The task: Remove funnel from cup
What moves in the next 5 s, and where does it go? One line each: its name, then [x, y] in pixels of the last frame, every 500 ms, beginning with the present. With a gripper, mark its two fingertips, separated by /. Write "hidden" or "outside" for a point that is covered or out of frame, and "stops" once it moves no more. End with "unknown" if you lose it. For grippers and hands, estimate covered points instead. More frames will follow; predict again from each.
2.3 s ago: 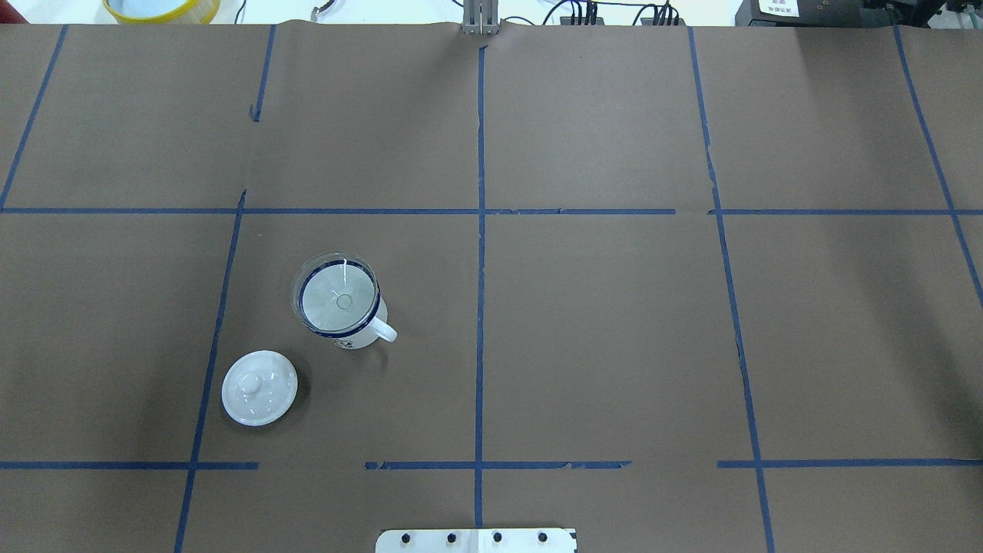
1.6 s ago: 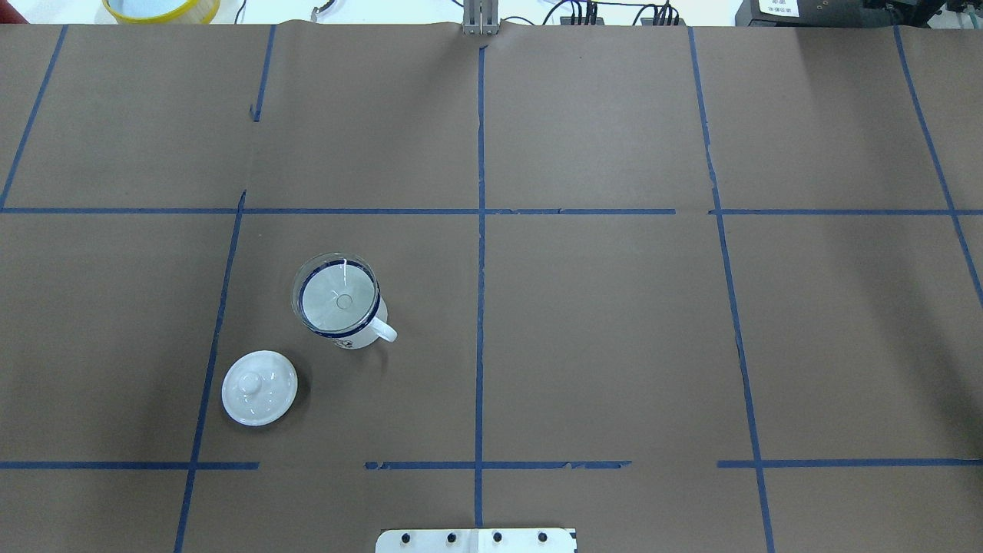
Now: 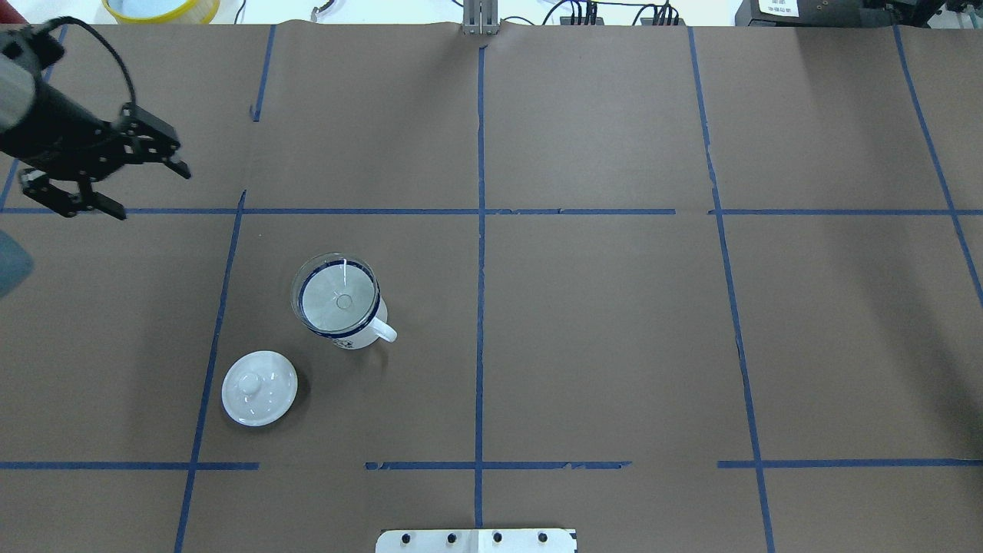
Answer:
clear funnel: [336, 296] [336, 296] [336, 296] [336, 296] [332, 281] [323, 255] [313, 191] [302, 122] [312, 112] [325, 132] [327, 136]
robot's left gripper: [128, 213]/[189, 176] [284, 255]/[338, 213] [334, 274]/[379, 237] [343, 282]/[381, 251] [360, 271]/[366, 266] [359, 231]/[361, 229] [325, 138]/[327, 136] [317, 82]/[318, 80] [321, 72]/[321, 70] [331, 104]/[332, 100] [312, 136]/[325, 106]

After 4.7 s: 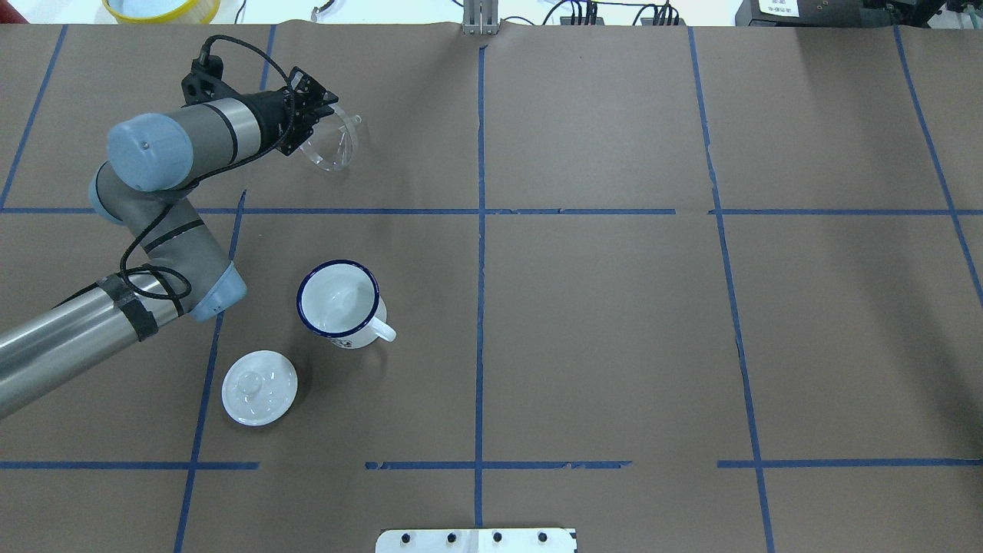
white round lid: [260, 387] [260, 387] [260, 387] [260, 387] [260, 387] [260, 387] [260, 387] [260, 387] [262, 386] [275, 368] [290, 345]
robot's left gripper: [329, 109]/[333, 98] [294, 167]/[315, 128] [199, 249]/[244, 211] [170, 344]/[226, 309] [207, 389]/[264, 353] [225, 385]/[277, 352] [225, 386]/[274, 356] [223, 398]/[270, 369] [237, 395]/[267, 376] [240, 384]/[262, 371] [215, 358]/[238, 342]

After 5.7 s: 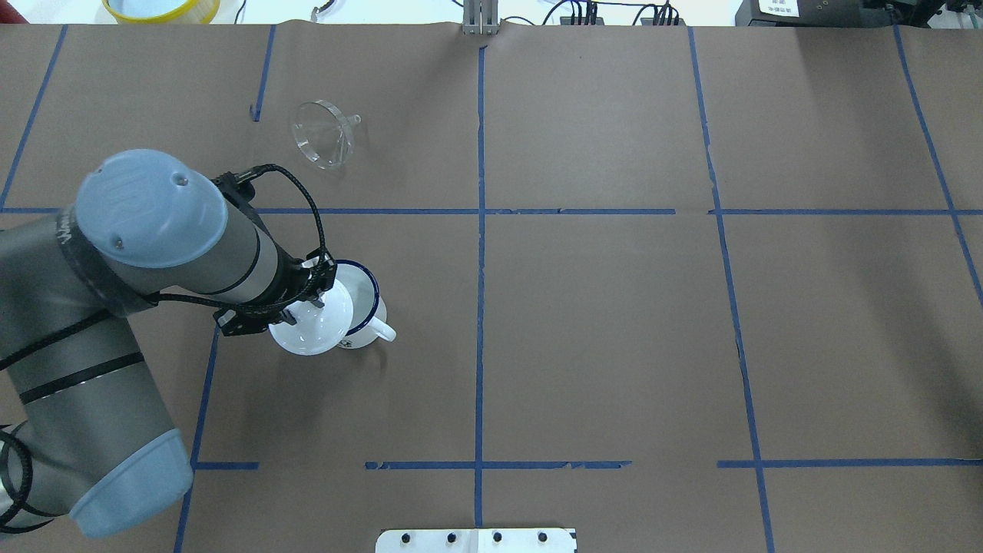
white round lid: [310, 315] [329, 305] [333, 301] [336, 292] stops
robot's left gripper: [291, 318]/[315, 303] [313, 308]/[336, 295] [315, 300]/[338, 287] [319, 289]/[342, 277] [319, 289]/[341, 277] [319, 290]/[342, 278] [304, 296]/[350, 272] [292, 293]/[353, 261] [199, 215]/[269, 195] outside/[39, 124] outside

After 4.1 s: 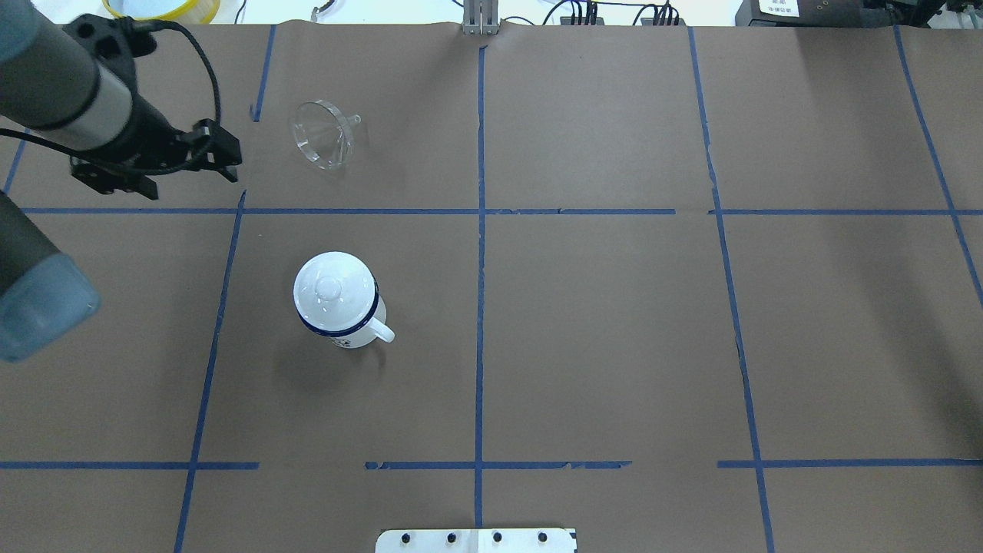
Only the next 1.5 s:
robot's left gripper: [155, 192]/[228, 177] outside outside outside

